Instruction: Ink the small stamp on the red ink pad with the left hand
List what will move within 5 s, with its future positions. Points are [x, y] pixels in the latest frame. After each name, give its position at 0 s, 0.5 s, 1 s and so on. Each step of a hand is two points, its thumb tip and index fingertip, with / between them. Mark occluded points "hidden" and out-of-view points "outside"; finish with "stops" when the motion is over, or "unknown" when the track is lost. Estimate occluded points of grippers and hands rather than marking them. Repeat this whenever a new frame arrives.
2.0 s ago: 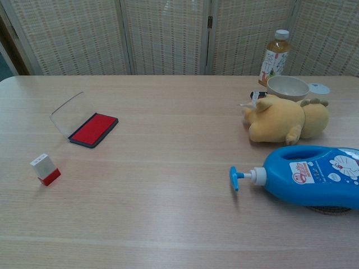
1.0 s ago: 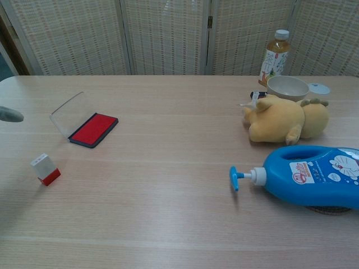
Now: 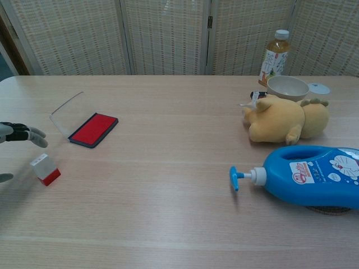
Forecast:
small white and red stamp: [46, 170] [46, 170] [46, 170] [45, 171] [41, 174] [37, 177] [38, 175] [34, 170] [62, 147] [78, 131] [85, 125]
left robot hand: [13, 176]/[47, 146] [19, 177]/[51, 151] [24, 179]/[53, 155] [26, 179]/[52, 159] [26, 179]/[46, 163] [27, 178]/[41, 166] [28, 177]/[40, 165] [24, 171]/[31, 160] [53, 147]/[57, 137] [71, 130]/[73, 121] [78, 124]/[80, 115]

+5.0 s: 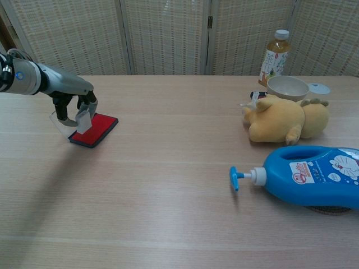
small white and red stamp: [85, 125] [91, 122] [93, 122] [91, 123] [89, 125] [90, 126] [89, 119] [70, 129] [59, 149] [61, 155] [58, 157]
left robot hand: [78, 124]/[80, 115] [85, 120]/[86, 113] [87, 120]/[88, 113] [85, 121]/[86, 114] [82, 124]/[84, 117] [84, 125]/[85, 117] [82, 119]/[84, 109] [62, 131]/[63, 119] [52, 150]/[52, 140] [54, 156]/[53, 146] [50, 159]/[51, 148]

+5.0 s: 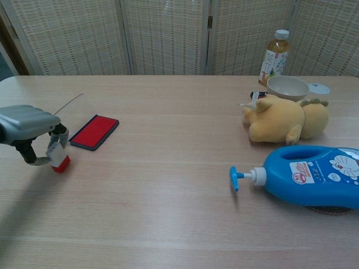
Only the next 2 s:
left robot hand: [50, 159]/[51, 148] [49, 161]/[52, 149] [48, 162]/[59, 143] [26, 145]/[45, 118] outside

